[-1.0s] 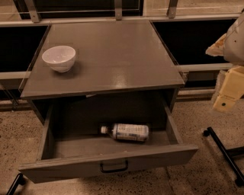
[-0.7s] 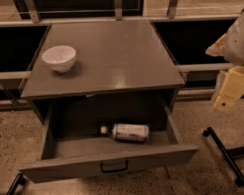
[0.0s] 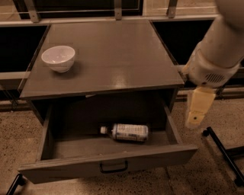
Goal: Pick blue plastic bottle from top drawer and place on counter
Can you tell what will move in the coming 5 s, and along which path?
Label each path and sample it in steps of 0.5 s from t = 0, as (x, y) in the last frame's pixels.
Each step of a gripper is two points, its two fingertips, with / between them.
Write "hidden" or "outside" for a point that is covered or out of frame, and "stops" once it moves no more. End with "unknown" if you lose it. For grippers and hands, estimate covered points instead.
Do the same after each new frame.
robot gripper with yellow fingers: (192, 126)/(189, 114) (175, 142)/(173, 127) (160, 147)/(158, 133) (147, 144)/(146, 130) (139, 142)/(138, 128) (132, 142)/(131, 127) (129, 142)/(128, 127) (128, 143)/(127, 127) (127, 143)/(127, 128) (127, 143)/(127, 129) (127, 142)/(128, 133)

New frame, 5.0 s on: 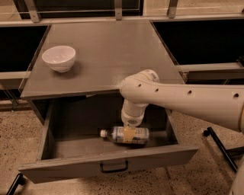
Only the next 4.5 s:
plastic water bottle with blue label: (126, 135) (128, 132) (132, 111) (132, 87) (129, 70) (125, 60) (122, 58) (121, 54) (122, 56) (122, 60)
robot gripper with yellow fingers: (127, 142)/(128, 133) (131, 140)/(131, 130) (135, 120)/(134, 110) (137, 96)/(135, 86) (134, 78)/(132, 69) (129, 67)/(128, 58) (124, 64)/(124, 55) (121, 61)/(122, 51) (121, 64)/(122, 49) (124, 64)/(125, 49)

